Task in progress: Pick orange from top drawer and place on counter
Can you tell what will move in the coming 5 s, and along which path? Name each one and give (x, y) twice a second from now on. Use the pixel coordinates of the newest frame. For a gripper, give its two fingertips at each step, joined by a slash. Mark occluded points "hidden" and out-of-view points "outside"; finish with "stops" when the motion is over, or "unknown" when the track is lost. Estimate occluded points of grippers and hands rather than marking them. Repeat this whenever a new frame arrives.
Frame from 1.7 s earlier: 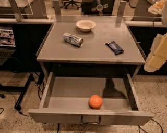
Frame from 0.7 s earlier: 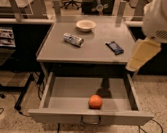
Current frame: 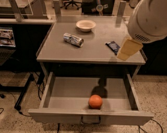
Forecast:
robot gripper: (120, 58)/(136, 14) (119, 57)/(139, 13) (129, 54)/(158, 14) (123, 60)/(155, 24) (111, 64)/(144, 35) (101, 66)/(135, 43) (100, 66)/(135, 44) (92, 73)/(126, 60) (88, 79)/(121, 71) (87, 82)/(118, 78) (88, 83)/(118, 81)

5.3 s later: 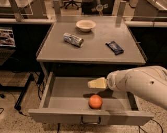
robot gripper: (89, 85)/(119, 83) (89, 89)/(118, 88) (88, 92)/(117, 92) (87, 95)/(116, 96) (85, 96)/(114, 97) (83, 97)/(112, 98) (83, 98)/(111, 100) (83, 99)/(110, 101) (84, 100)/(110, 103) (89, 101)/(105, 103) (90, 101)/(104, 103)

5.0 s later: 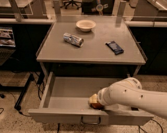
orange: (97, 102) (98, 100) (98, 96) (100, 88) (101, 83) (103, 77) (107, 68) (112, 50) (113, 36) (110, 33) (108, 33)
robot gripper: (90, 101)/(104, 103) (90, 99)/(104, 101) (90, 95)/(105, 96) (91, 89)/(108, 87) (92, 85)/(109, 81) (93, 79)/(111, 76) (97, 70)/(115, 66) (103, 52)/(120, 48) (105, 38)/(121, 34) (102, 35)/(118, 31) (100, 34)/(115, 32)

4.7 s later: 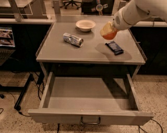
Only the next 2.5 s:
orange: (109, 32) (107, 34) (104, 36) (104, 36) (104, 37) (103, 39)
robot gripper: (102, 34)/(117, 30) (99, 35)/(114, 32) (97, 36)/(111, 34) (98, 36)/(111, 34) (96, 36)/(114, 33) (92, 36)/(118, 32)

